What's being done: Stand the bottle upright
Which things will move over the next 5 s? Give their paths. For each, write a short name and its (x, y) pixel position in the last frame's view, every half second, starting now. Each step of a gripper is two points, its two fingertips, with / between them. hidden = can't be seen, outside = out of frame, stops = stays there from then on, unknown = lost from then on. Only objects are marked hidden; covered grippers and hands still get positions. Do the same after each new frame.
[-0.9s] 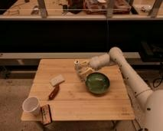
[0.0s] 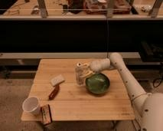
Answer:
clear plastic bottle: (80, 75) (79, 75) (79, 76) (78, 77) (77, 78) (76, 78) (76, 79) (75, 80) (76, 80) stops
robot's right gripper: (78, 72)/(78, 71) (80, 74)/(79, 73) (80, 76)/(80, 75) (78, 74)/(78, 73) (75, 75)/(74, 74) (72, 76)/(72, 75) (74, 80)/(70, 71) (76, 82)/(69, 68) (75, 80)/(71, 74) (75, 77)/(74, 76) (72, 76)/(71, 75)

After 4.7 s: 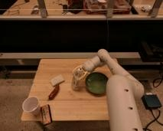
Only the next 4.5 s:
clear plastic bottle: (77, 79) (76, 79) (75, 79) (76, 79) (77, 80) (79, 81) (81, 81) (81, 79) stops
robot's right gripper: (74, 76)/(73, 75) (71, 76)/(71, 75) (71, 77)/(70, 76) (71, 78)/(70, 77) (75, 82)/(69, 76) (80, 85)/(69, 73) (81, 85)/(70, 72) (82, 85)/(71, 72) (85, 81)/(75, 67) (95, 76)/(86, 62)

